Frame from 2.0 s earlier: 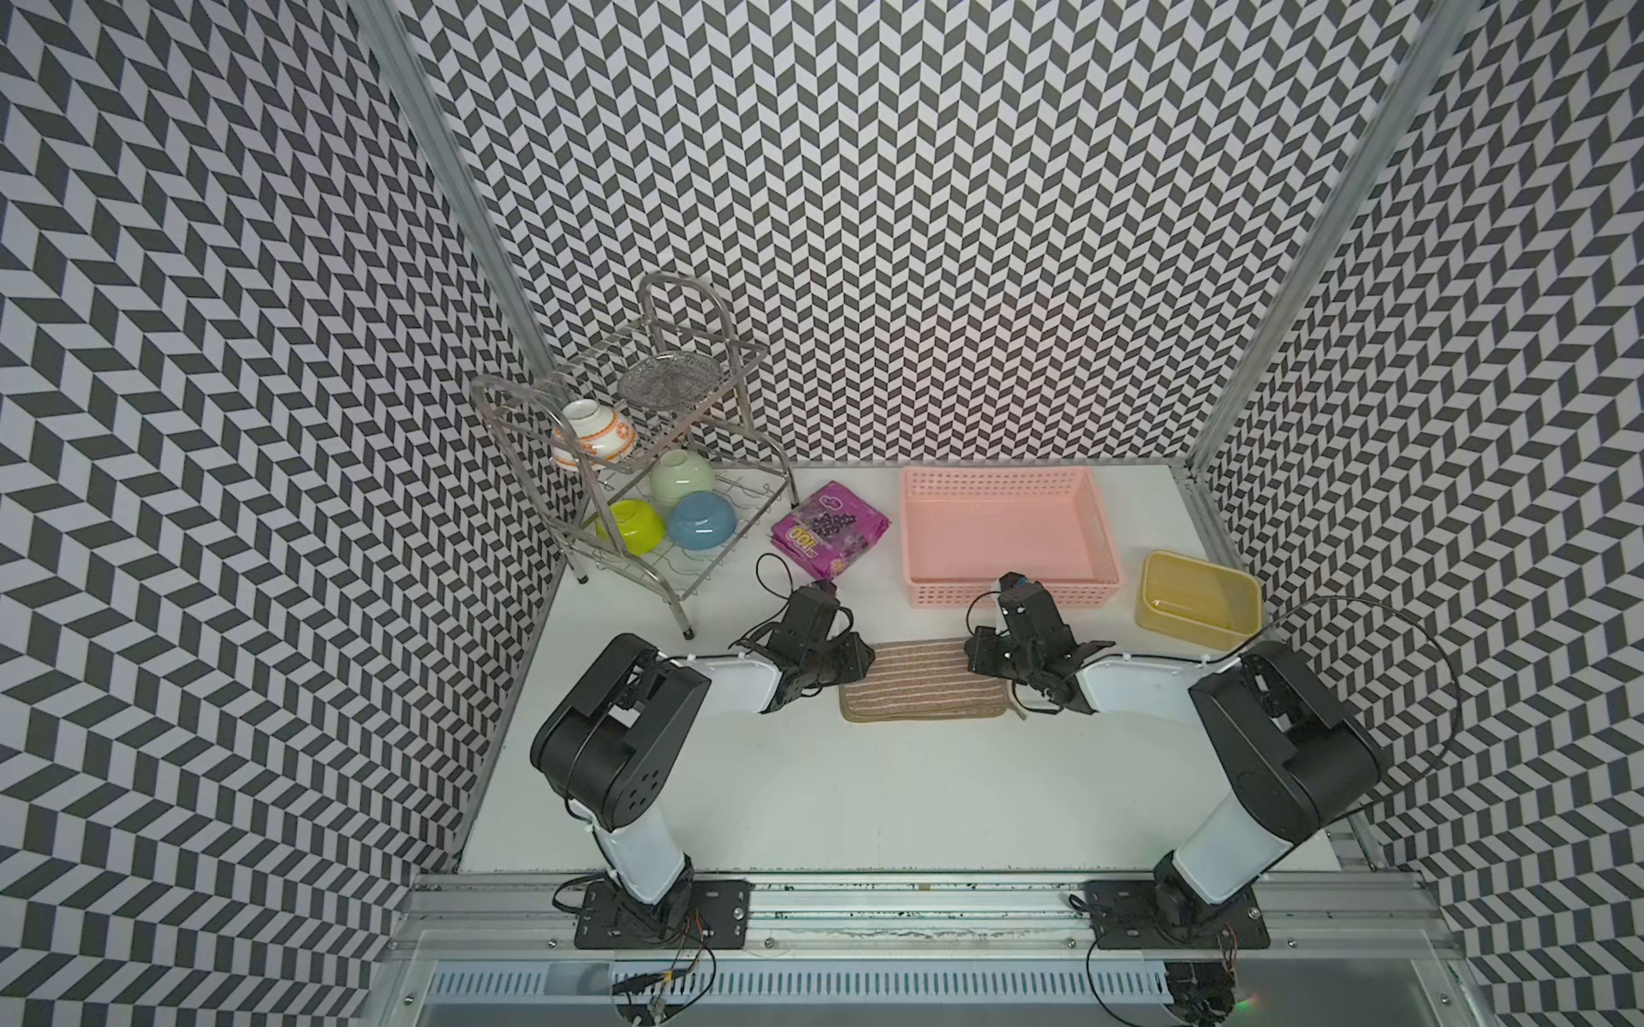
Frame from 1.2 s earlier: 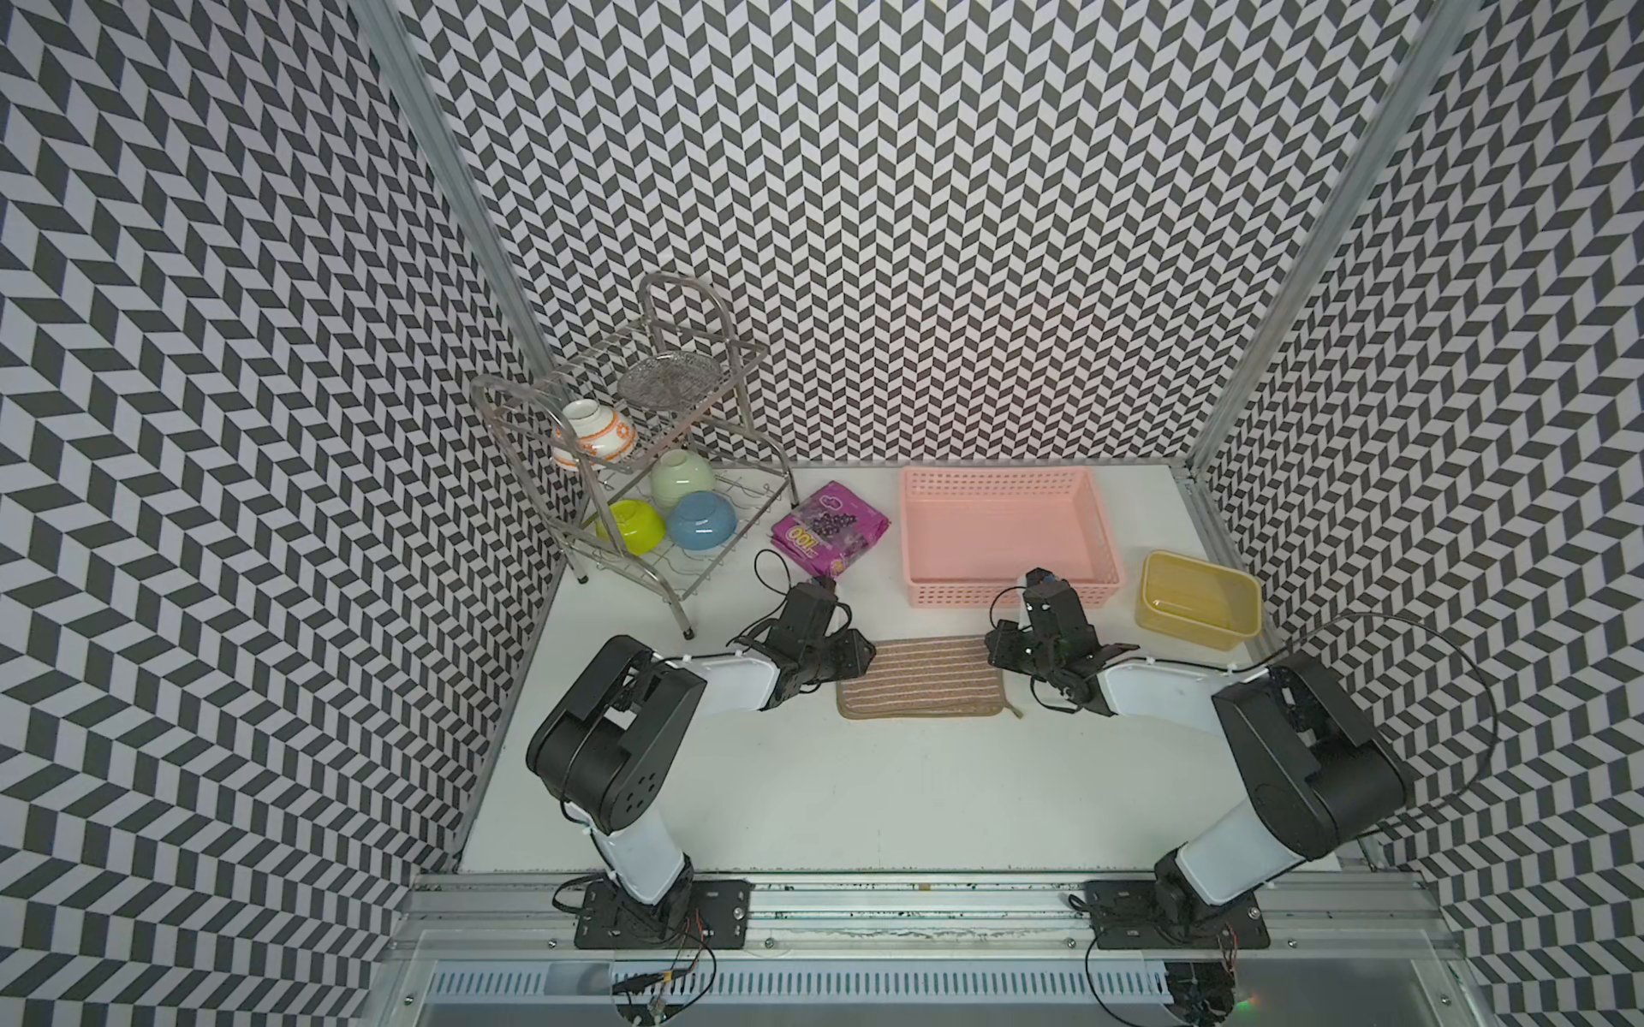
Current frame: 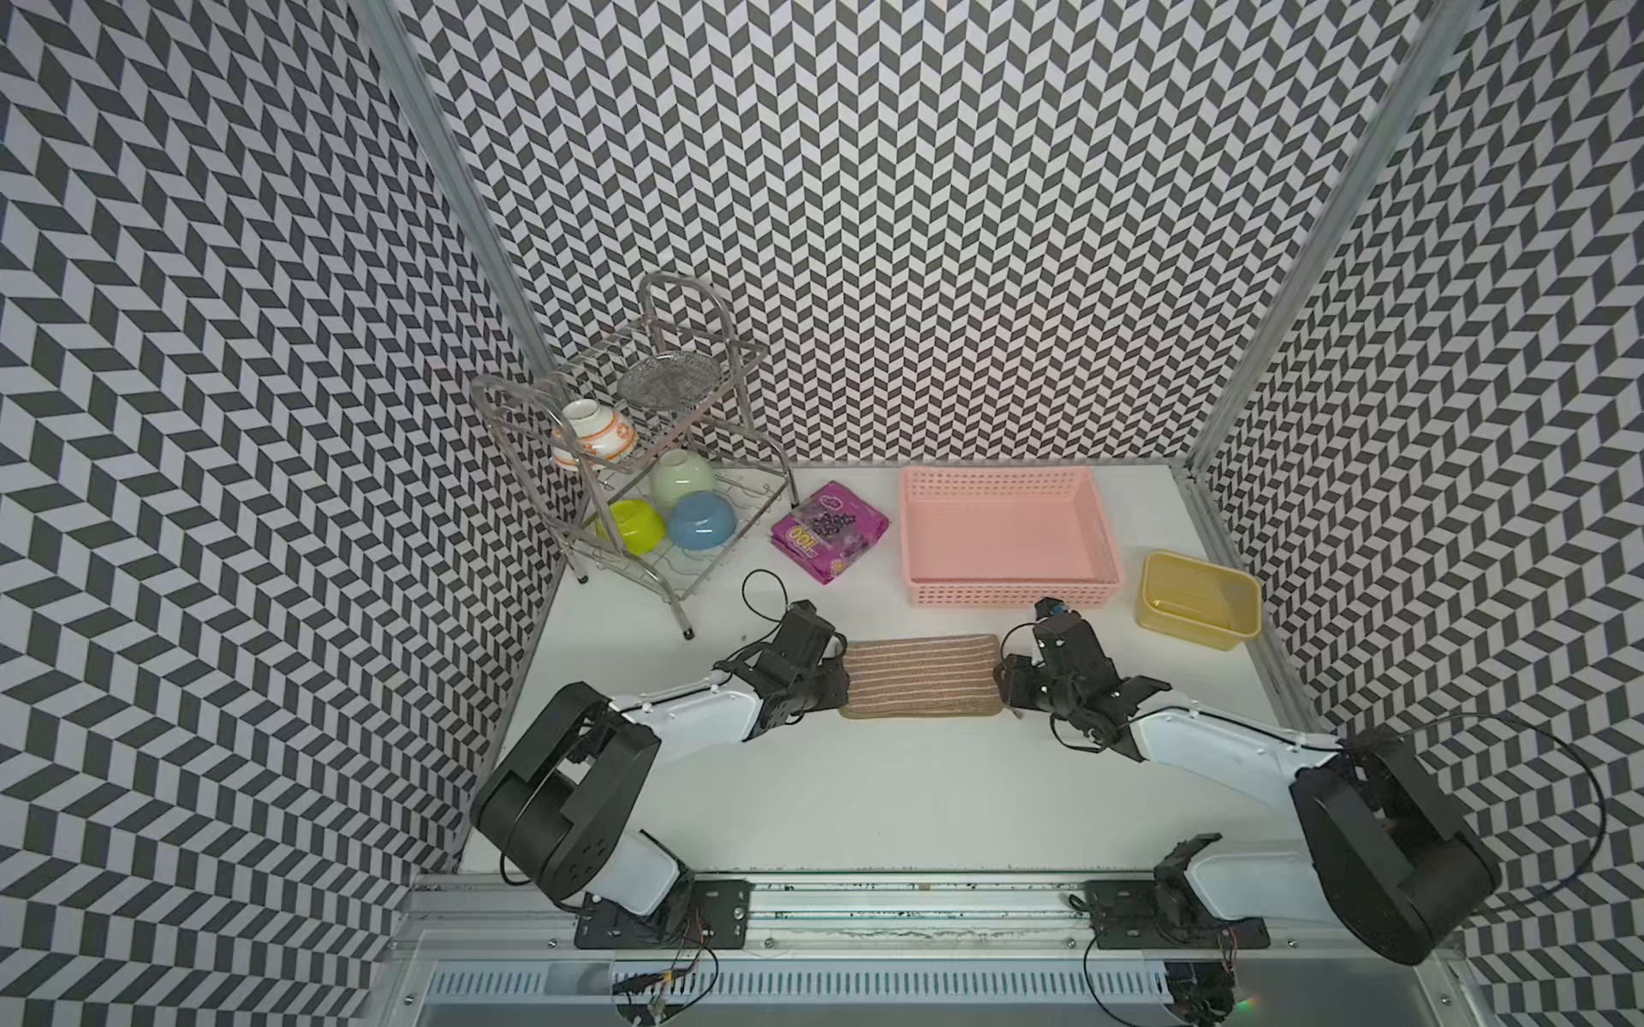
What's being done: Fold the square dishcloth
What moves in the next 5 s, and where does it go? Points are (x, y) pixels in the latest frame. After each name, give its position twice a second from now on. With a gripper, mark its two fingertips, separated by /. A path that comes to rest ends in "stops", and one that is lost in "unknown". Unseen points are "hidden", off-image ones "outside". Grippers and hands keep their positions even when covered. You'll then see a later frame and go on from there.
robot's left gripper: (826, 683)/(846, 681) (828, 681)/(845, 680) (840, 681)/(848, 681) (827, 677)/(829, 677) (820, 659)/(823, 659) (828, 649)/(830, 649) (887, 635)/(889, 636) (926, 654)/(928, 655) (948, 660)/(950, 660) (960, 660)/(962, 661) (964, 668)/(966, 668)
robot's right gripper: (995, 672)/(1016, 675) (995, 674)/(1016, 677) (995, 675)/(1017, 678) (979, 686)/(1000, 690) (966, 682)/(984, 686) stops

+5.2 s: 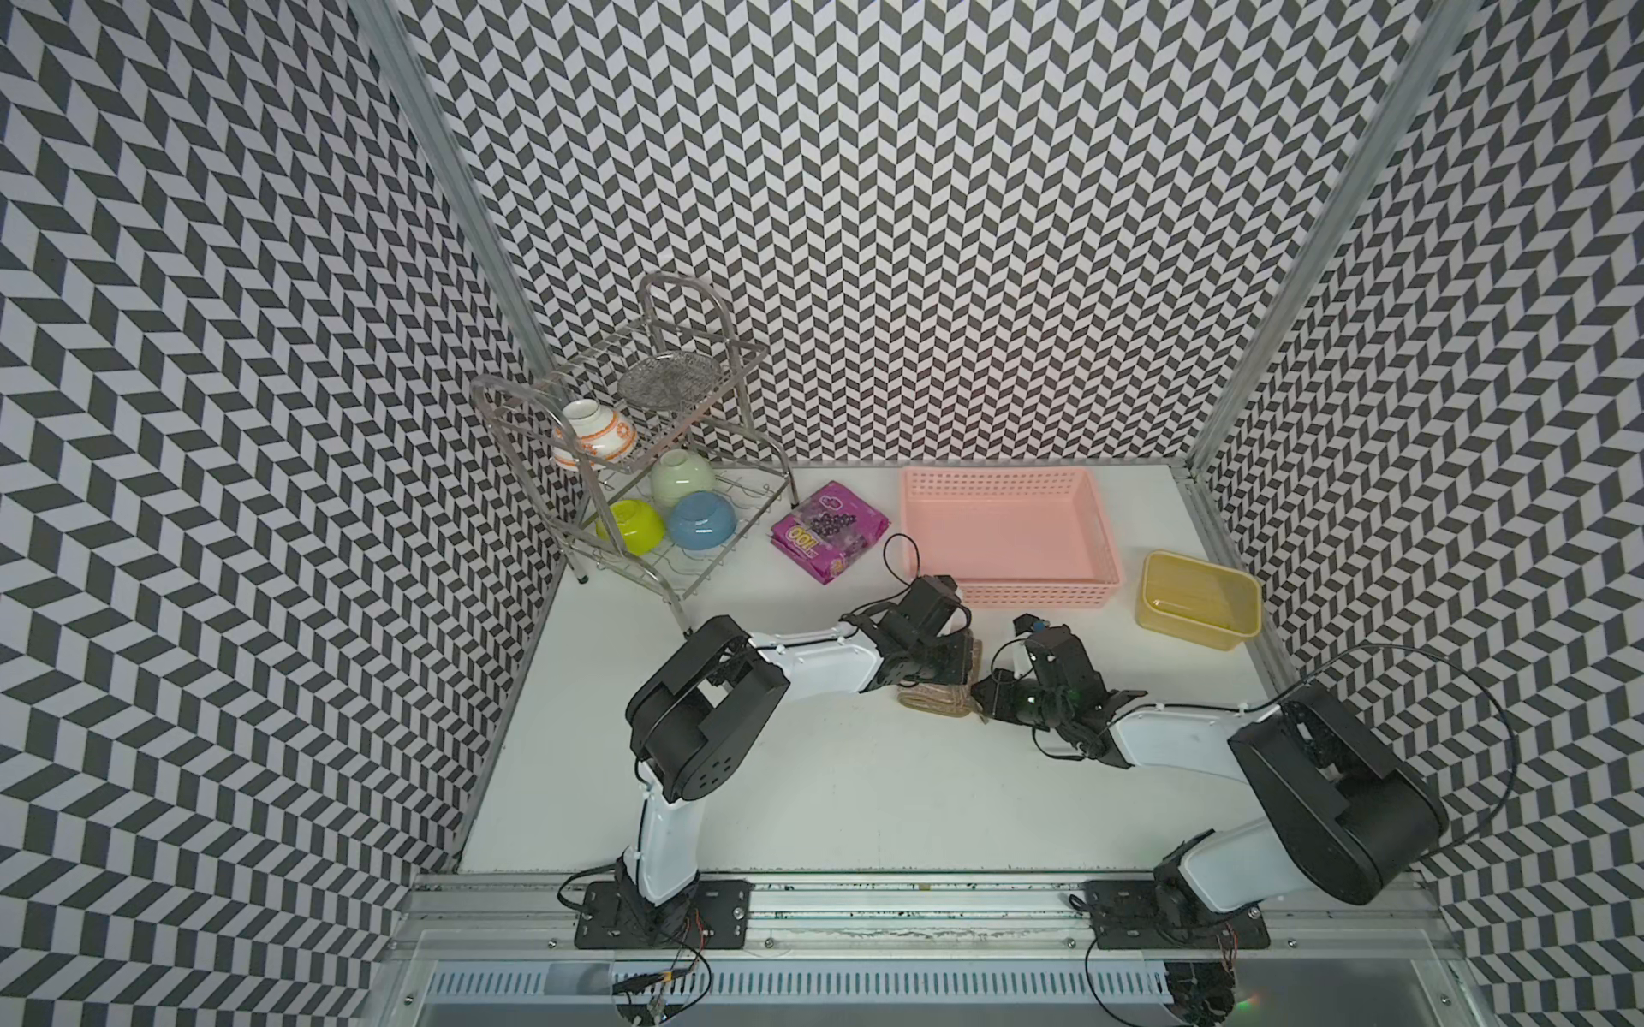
robot's left gripper: (968, 666)/(970, 666) (962, 668)/(983, 670) (963, 628)/(996, 632) (888, 652)/(924, 649) (879, 657)/(915, 652) (878, 655)/(913, 650) (877, 661)/(912, 656) (879, 666)/(913, 660) (884, 662)/(910, 659) (901, 657)/(917, 655) (903, 668)/(919, 666)
robot's right gripper: (970, 691)/(974, 692) (971, 690)/(979, 692) (980, 651)/(1004, 656) (962, 663)/(993, 670) (962, 669)/(979, 673) (969, 667)/(971, 667) (958, 663)/(960, 664) (959, 670)/(961, 670) (964, 659)/(984, 662) (948, 633)/(962, 634) (945, 645)/(953, 646)

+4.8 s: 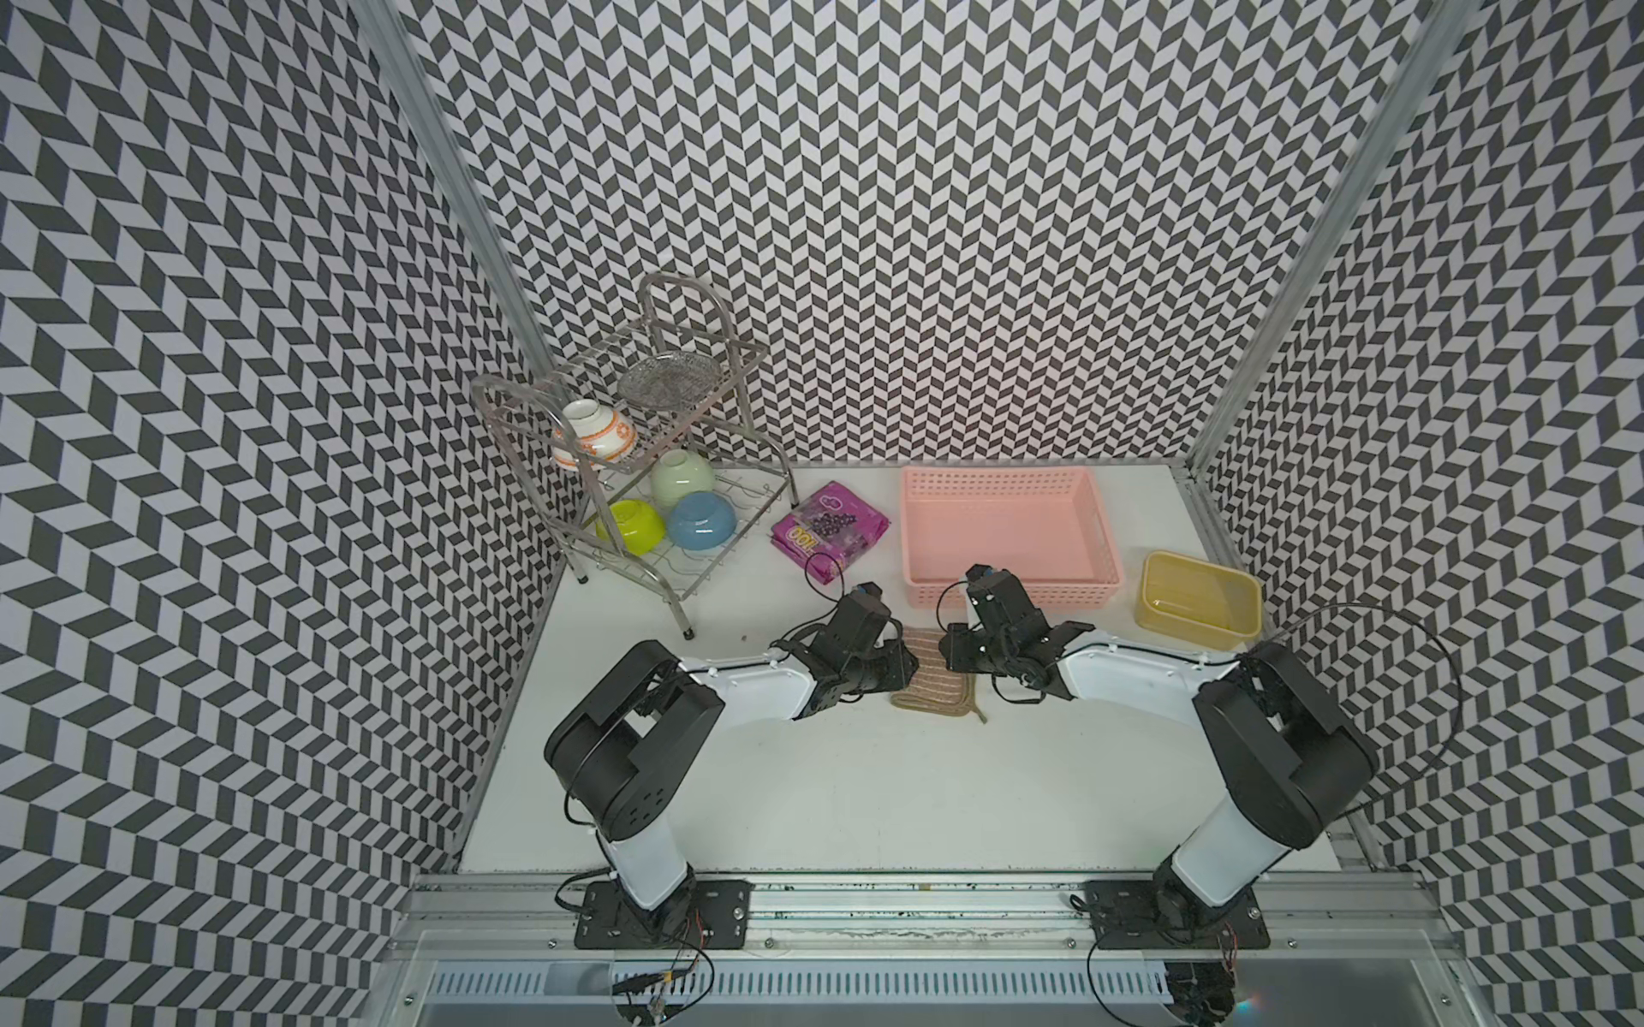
robot's left gripper: (901, 666)/(917, 665) (903, 669)/(919, 667) (903, 669)/(919, 668) (903, 670)/(921, 668) (910, 684)/(923, 683) (915, 693)/(926, 693) (917, 697)/(929, 696) (916, 685)/(929, 683) (923, 639)/(937, 638) (915, 646)/(929, 645) (912, 604)/(945, 603)
robot's right gripper: (940, 645)/(951, 646) (951, 641)/(960, 642) (961, 640)/(969, 641) (966, 641)/(975, 642) (968, 641)/(978, 642) (971, 655)/(981, 655) (966, 692)/(976, 692) (972, 696)/(979, 696) (974, 695)/(980, 696) (974, 695)/(980, 695) (970, 669)/(992, 670)

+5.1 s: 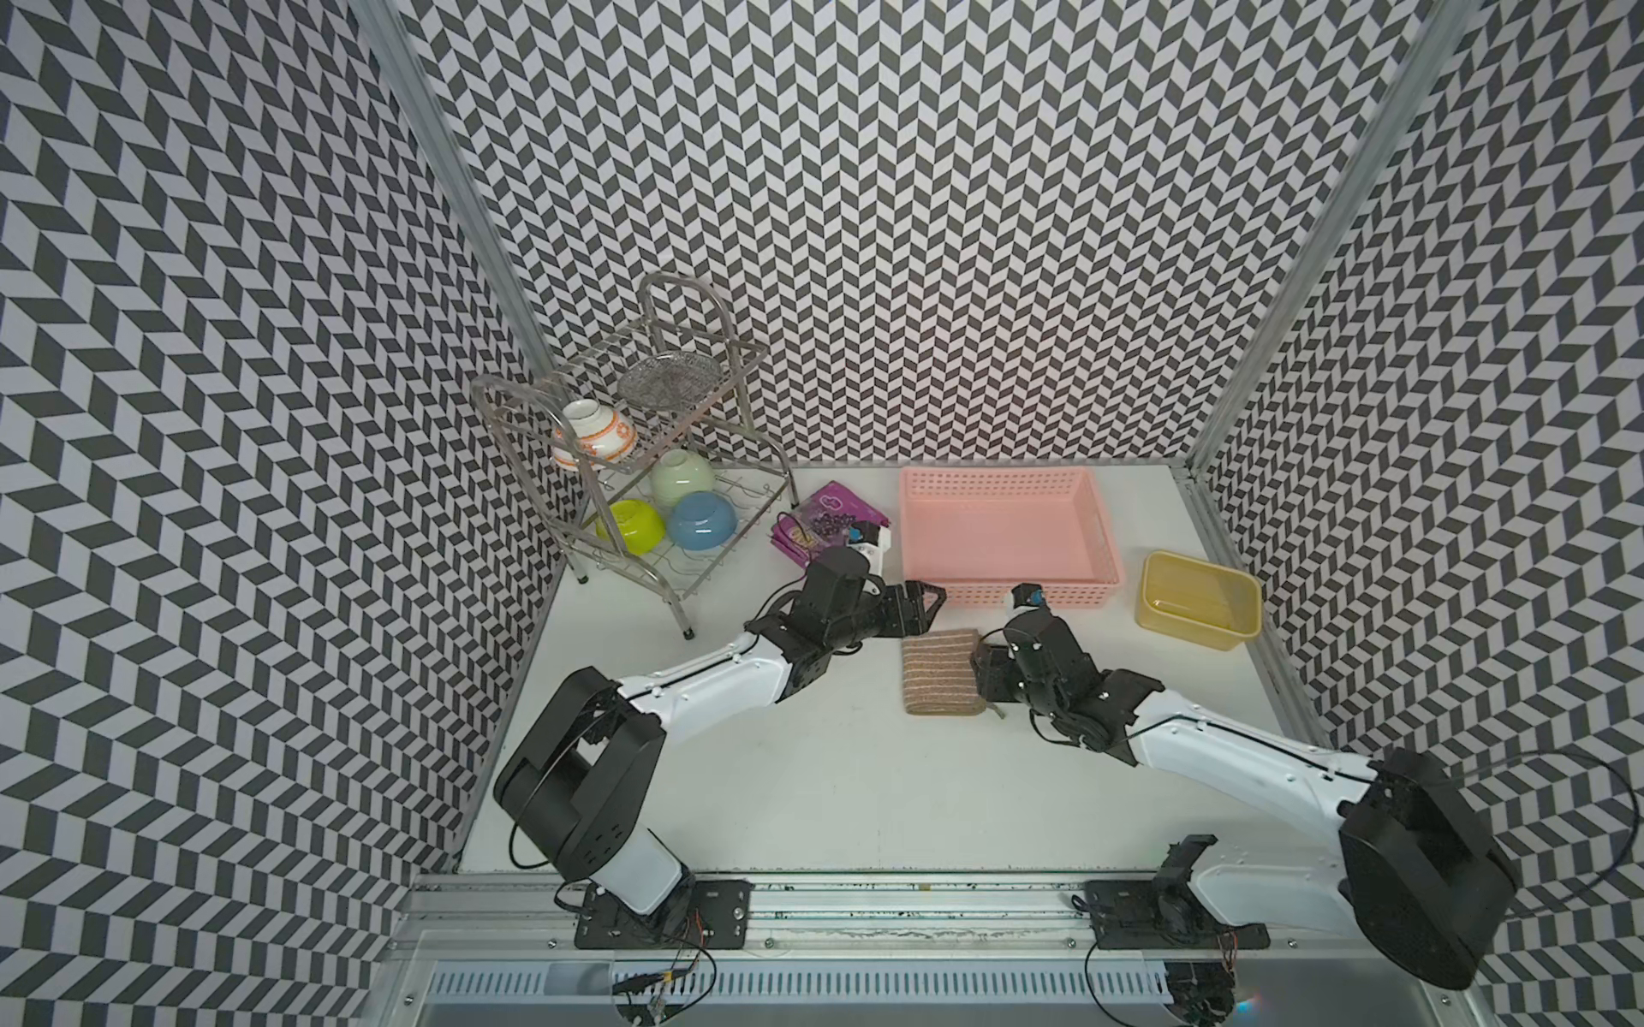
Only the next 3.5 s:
robot's left gripper: (901, 596)/(943, 595) (789, 603)/(849, 592) (677, 618)/(737, 584) (633, 609)/(691, 575) (637, 587)/(698, 562) (633, 597)/(699, 581) (658, 598)/(721, 594) (659, 592)/(723, 589)
robot's right gripper: (974, 656)/(1001, 658) (1036, 607)/(1095, 624) (1084, 580)/(1150, 607) (1118, 581)/(1188, 607) (1136, 590)/(1201, 613) (1110, 589)/(1171, 597) (1083, 590)/(1141, 579) (1063, 597)/(1121, 582)

